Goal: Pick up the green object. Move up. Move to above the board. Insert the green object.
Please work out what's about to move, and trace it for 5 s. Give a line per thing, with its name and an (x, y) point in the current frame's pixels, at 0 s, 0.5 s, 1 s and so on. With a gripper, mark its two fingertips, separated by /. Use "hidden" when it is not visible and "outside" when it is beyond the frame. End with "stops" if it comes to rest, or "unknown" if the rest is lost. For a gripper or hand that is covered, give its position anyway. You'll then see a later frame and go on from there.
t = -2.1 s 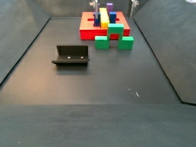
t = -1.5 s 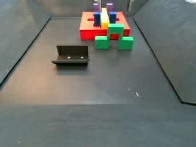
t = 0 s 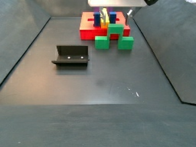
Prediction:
green arch-shaped block: (115, 37) (115, 37) (115, 37) (116, 37) (117, 36) (116, 35) (115, 35) (116, 14) hidden hidden hidden
gripper: (104, 24)/(125, 24) (106, 29)/(126, 29) (107, 31)/(126, 31) (112, 31)/(121, 31) (112, 31)/(120, 31) (110, 29)/(119, 29) (110, 29)/(119, 29) (110, 11)/(120, 11) outside outside outside

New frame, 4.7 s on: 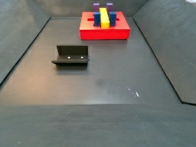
green arch-shaped block: hidden hidden hidden (103, 2) (104, 5) (104, 8) (104, 8) (105, 10) (104, 10) stops
gripper: outside outside outside outside outside (99, 0)/(107, 1) (100, 1)/(107, 2) (101, 3)/(108, 3) (101, 3)/(108, 4) stops

